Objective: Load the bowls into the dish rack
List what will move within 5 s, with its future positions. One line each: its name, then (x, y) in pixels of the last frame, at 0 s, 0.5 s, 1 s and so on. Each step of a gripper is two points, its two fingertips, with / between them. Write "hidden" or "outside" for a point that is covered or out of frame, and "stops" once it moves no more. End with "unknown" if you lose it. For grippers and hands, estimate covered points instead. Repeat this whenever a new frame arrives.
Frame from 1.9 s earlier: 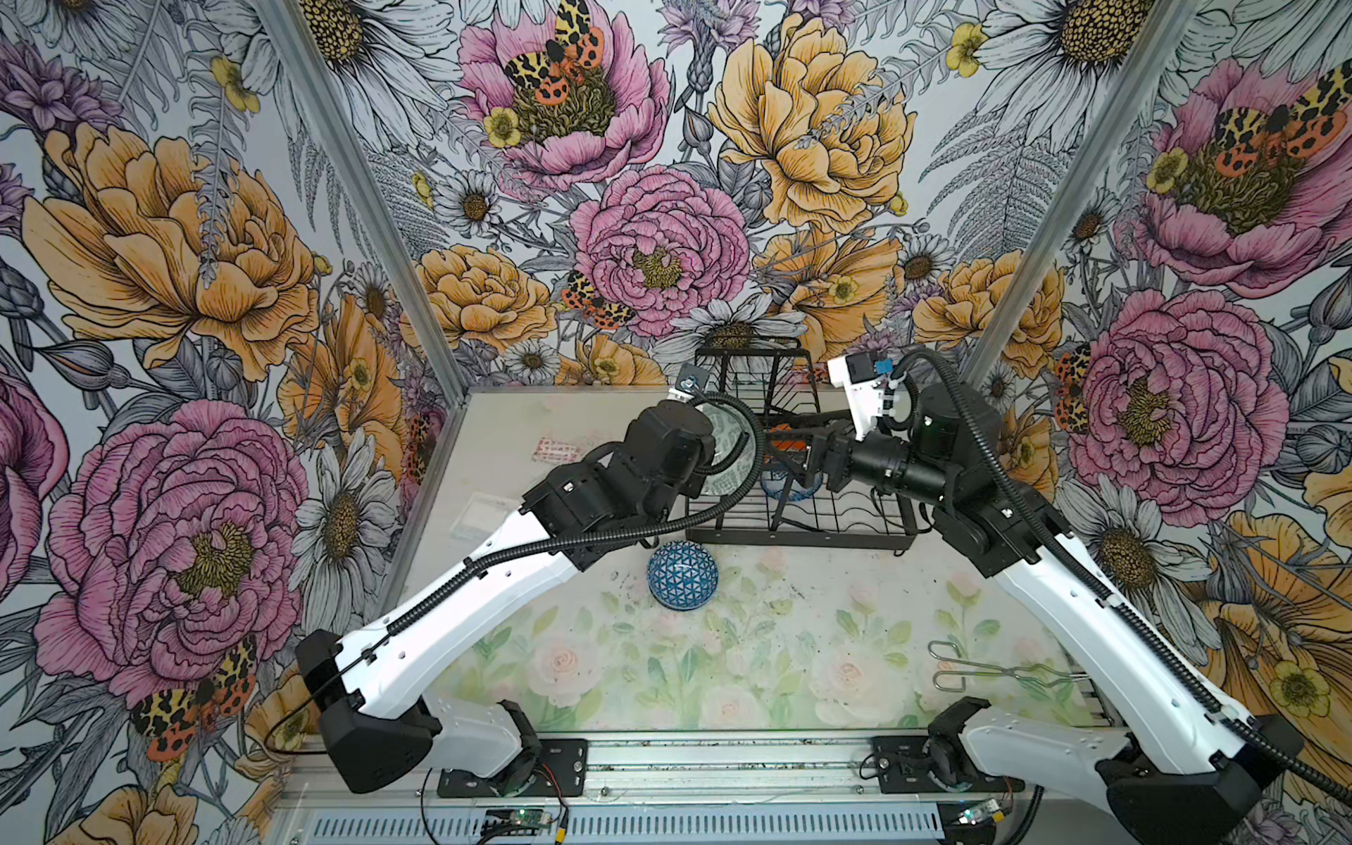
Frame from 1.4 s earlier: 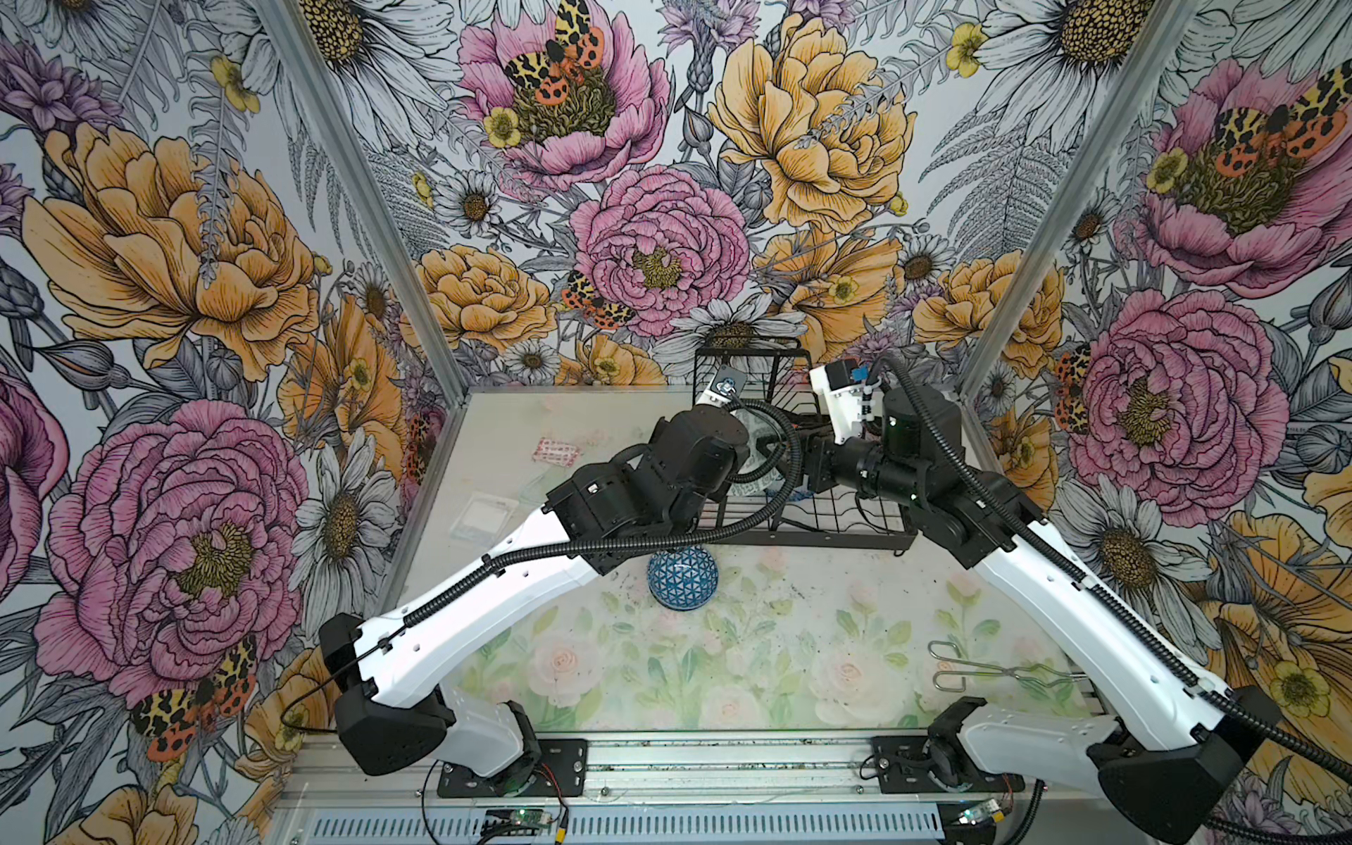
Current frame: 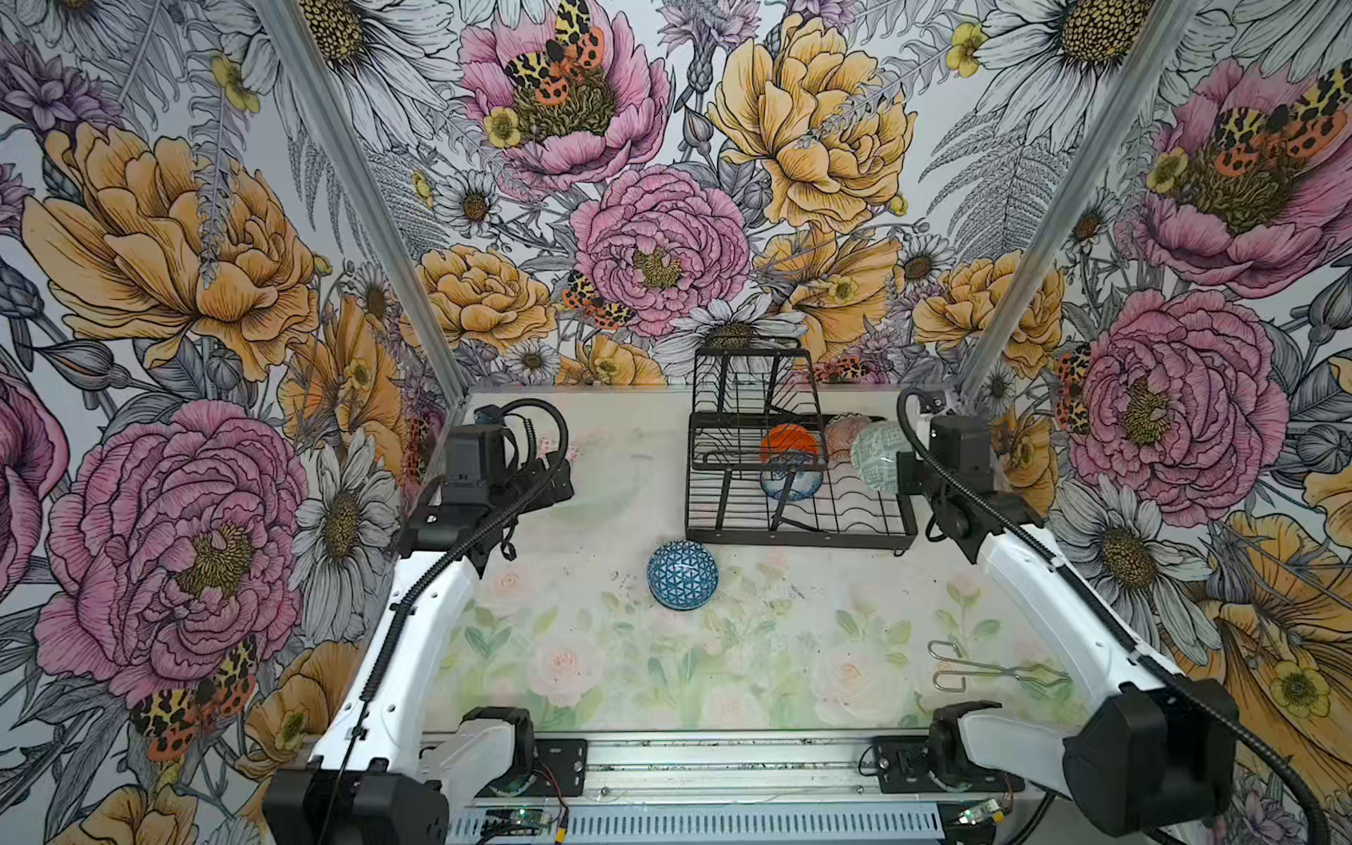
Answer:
pale green patterned bowl: (881, 456) (851, 481) (823, 497) (803, 501) stops
robot's right gripper: (921, 450)/(925, 449) (881, 475)/(885, 474) (849, 479)/(852, 478) (817, 480)/(820, 478) (810, 483)/(813, 481) (803, 485)/(805, 483) (805, 484)/(808, 481) (818, 479)/(821, 476) (822, 472)/(825, 470) (814, 475)/(817, 473) (804, 484)/(807, 482)

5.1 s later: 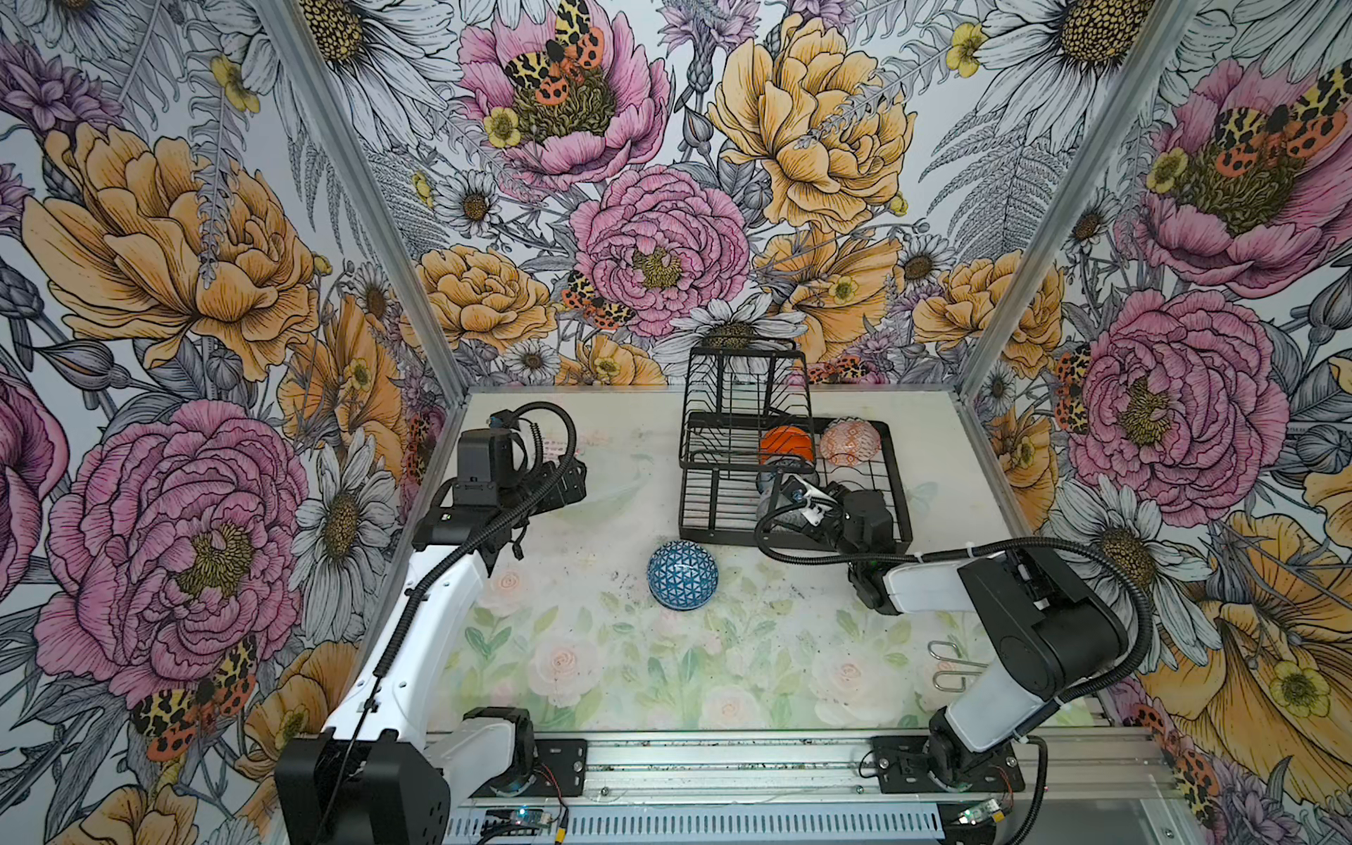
robot's left gripper: (532, 484)/(584, 469) (532, 488)/(584, 472) (532, 488)/(584, 472) (533, 488)/(585, 473) (534, 488)/(585, 473) (537, 492)/(588, 477) (572, 514)/(622, 504) (608, 551)/(653, 542) (643, 550)/(668, 551) (651, 557)/(658, 557) (653, 559)/(656, 559)
robot's right gripper: (803, 486)/(805, 483) (803, 487)/(805, 484) (805, 496)/(813, 487) (806, 500)/(833, 472) (814, 502)/(852, 470) (830, 509)/(874, 479) (851, 501)/(899, 475) (900, 480)/(964, 477) (895, 486)/(960, 486) (886, 506)/(951, 511) (884, 521)/(949, 526)

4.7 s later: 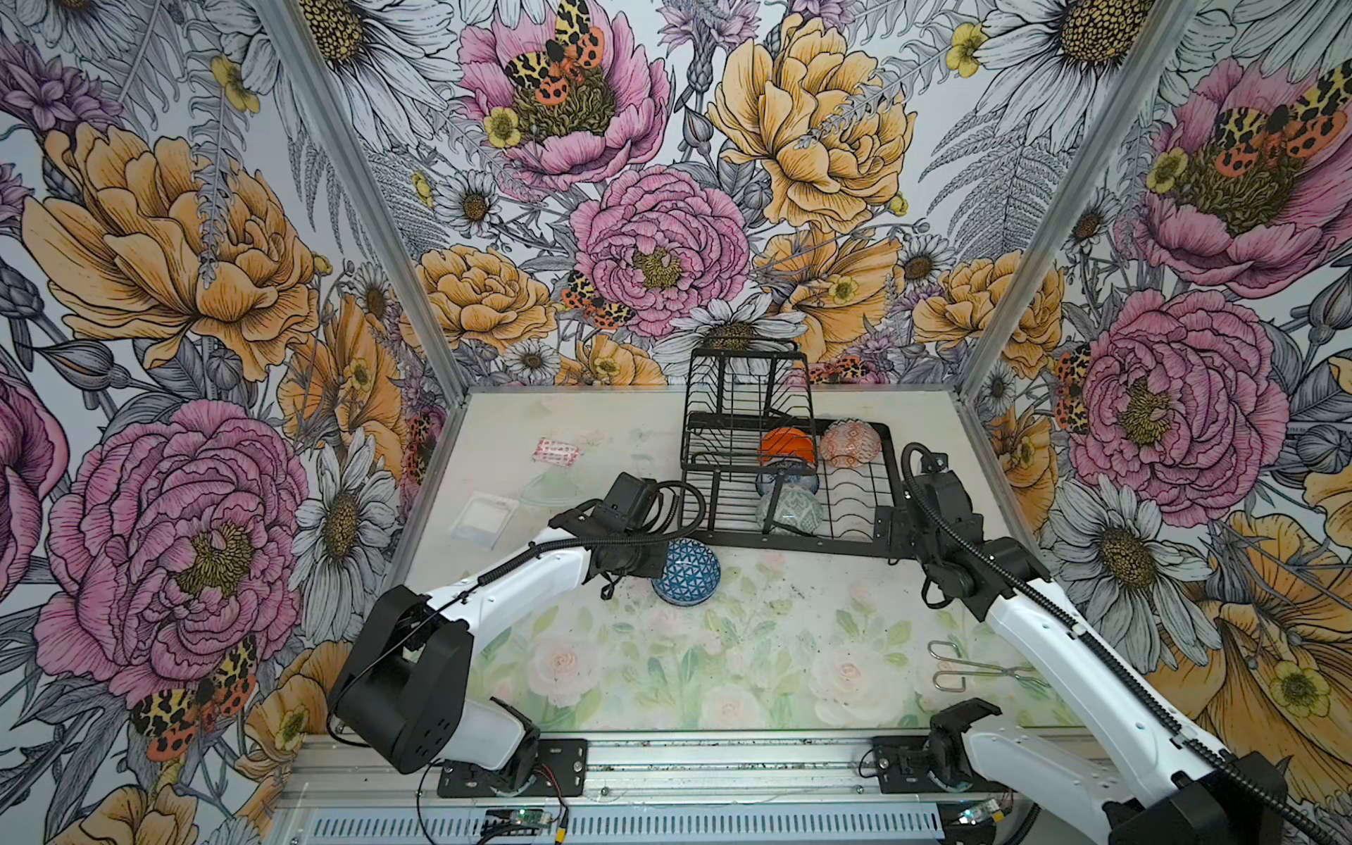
dark blue patterned bowl: (684, 570) (680, 564) (684, 532) (744, 458) (753, 444) (759, 436) (763, 438) (796, 448) (870, 471) (860, 455) (847, 453)
robot's left gripper: (654, 558)/(656, 559) (648, 550)/(651, 550) (643, 516)/(645, 517) (702, 433)/(706, 435) (725, 413)/(728, 415) (726, 404)/(729, 405) (734, 412)/(737, 414) (645, 379)/(713, 407) (510, 463)/(570, 452) (532, 480)/(589, 470) (538, 480)/(594, 470)
robot's right gripper: (885, 518)/(950, 523) (883, 522)/(947, 526) (867, 515)/(929, 516) (841, 429)/(885, 422) (802, 425)/(835, 420) (784, 433)/(812, 428) (785, 430)/(791, 429) (860, 405)/(865, 405) (924, 450)/(929, 449) (889, 434)/(893, 432) (869, 435)/(873, 433)

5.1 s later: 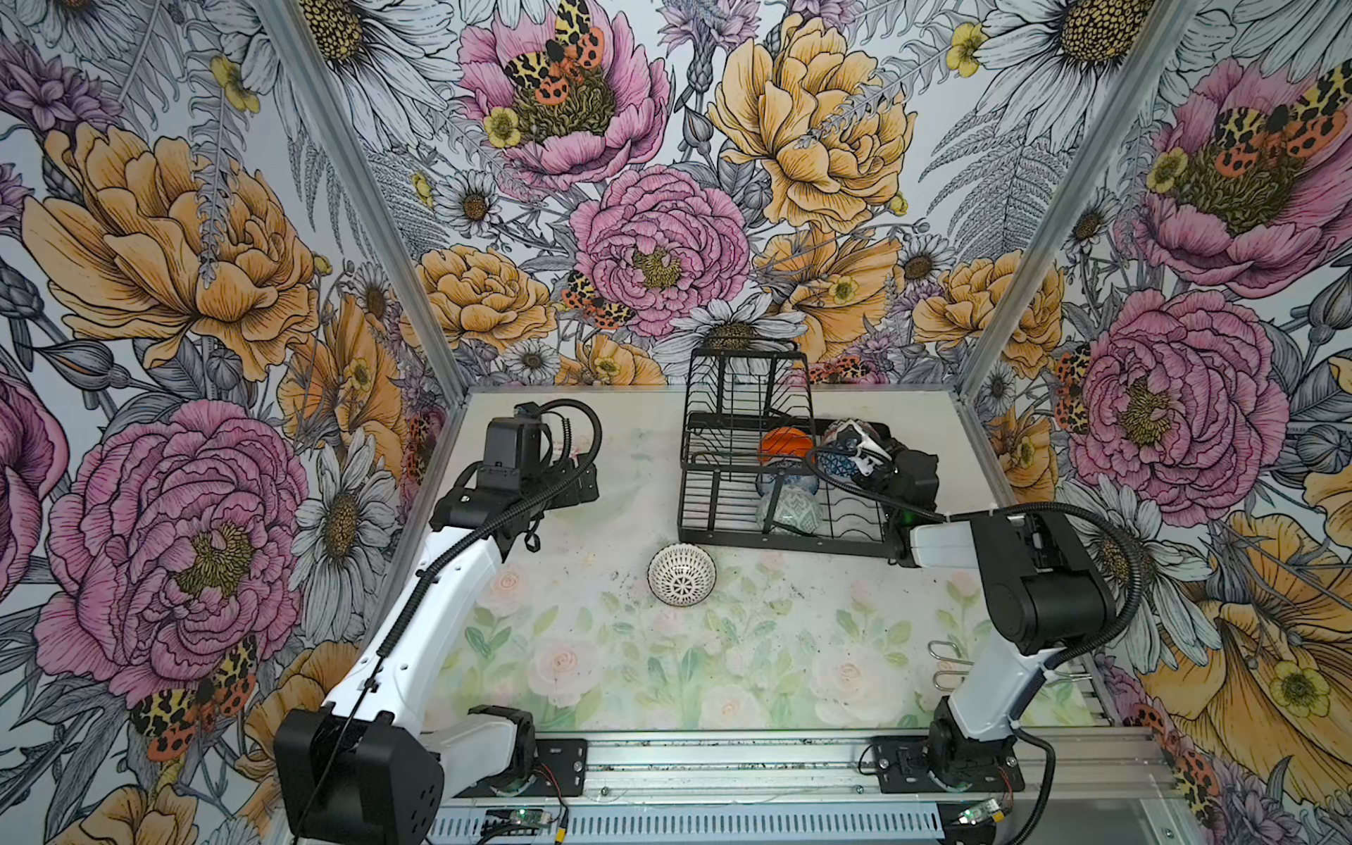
robot's left gripper: (538, 480)/(594, 470) (538, 480)/(595, 471) (538, 482)/(594, 472) (537, 484)/(593, 475) (540, 487)/(595, 477) (558, 504)/(613, 498) (586, 544)/(638, 537) (597, 548)/(648, 542) (628, 566)/(668, 566) (652, 572)/(661, 572) (644, 545)/(647, 546)
robot's right gripper: (869, 436)/(872, 434) (865, 444)/(868, 441) (868, 444)/(871, 441) (869, 451)/(873, 449) (861, 450)/(892, 430) (866, 456)/(917, 433) (903, 436)/(975, 444) (864, 513)/(925, 521) (861, 524)/(920, 532) (859, 524)/(918, 532) (849, 519)/(907, 523)

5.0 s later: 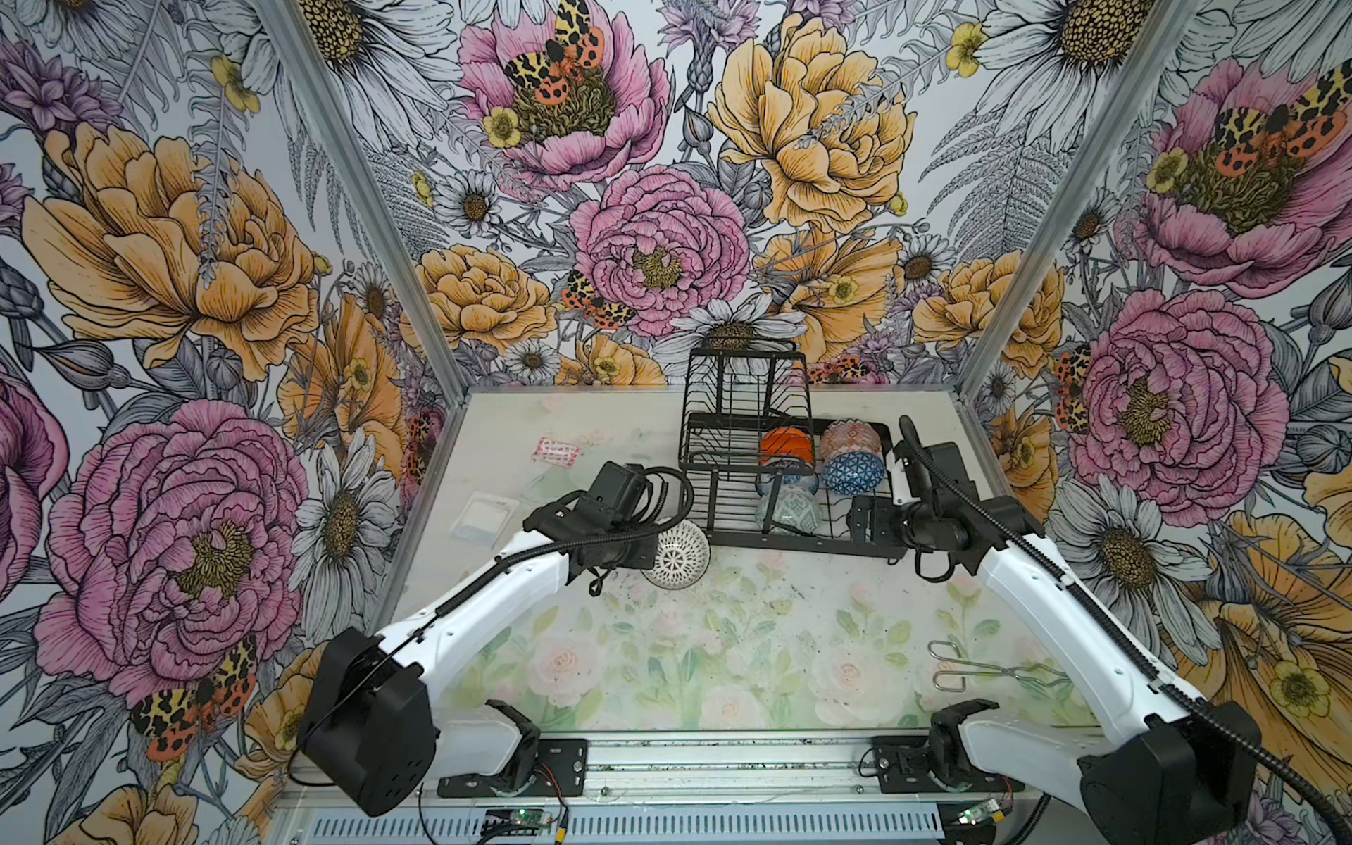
white lattice-patterned bowl: (674, 553) (706, 503) (737, 453) (765, 423) (820, 423) (876, 433) (860, 465) (849, 484) (847, 494) stops
robot's left gripper: (644, 545)/(647, 546) (665, 401)/(669, 402) (721, 402)/(724, 404) (737, 403)/(741, 405) (703, 380)/(766, 414) (488, 417)/(561, 411) (526, 484)/(588, 476) (536, 482)/(593, 474) (542, 479)/(598, 471) stops
robot's right gripper: (849, 519)/(907, 523) (838, 430)/(882, 417) (772, 414)/(804, 408) (774, 416)/(789, 414) (796, 421)/(802, 420) (955, 419)/(963, 418) (895, 462)/(900, 458) (874, 469)/(878, 466) (871, 473)/(875, 469) (870, 474)/(874, 470) (866, 484)/(870, 480)

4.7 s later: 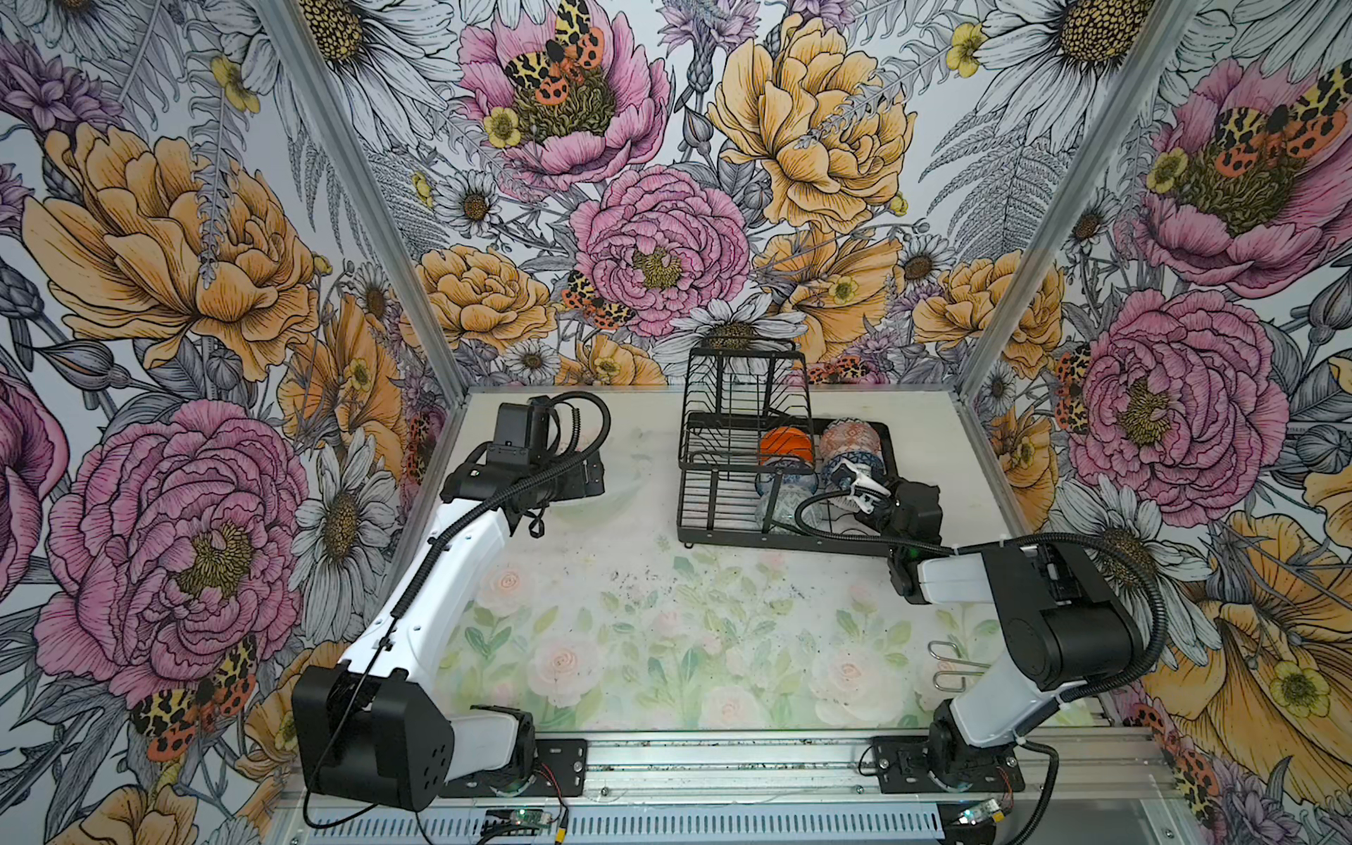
robot's left gripper: (546, 478)/(602, 470) (549, 476)/(604, 468) (546, 473)/(601, 465) (546, 472)/(602, 464) (546, 473)/(601, 465) (544, 472)/(600, 464) (540, 457)/(597, 451) (472, 505)/(524, 483) (474, 517)/(526, 496) (491, 501)/(545, 487) (491, 501)/(545, 487)
robot's right gripper: (869, 473)/(873, 470) (864, 488)/(868, 483) (858, 483)/(862, 479) (849, 489)/(859, 477) (841, 496)/(870, 463) (845, 492)/(882, 453) (883, 450)/(941, 424) (939, 480)/(994, 498) (912, 473)/(968, 485) (895, 492)/(950, 504) (884, 487)/(938, 493)

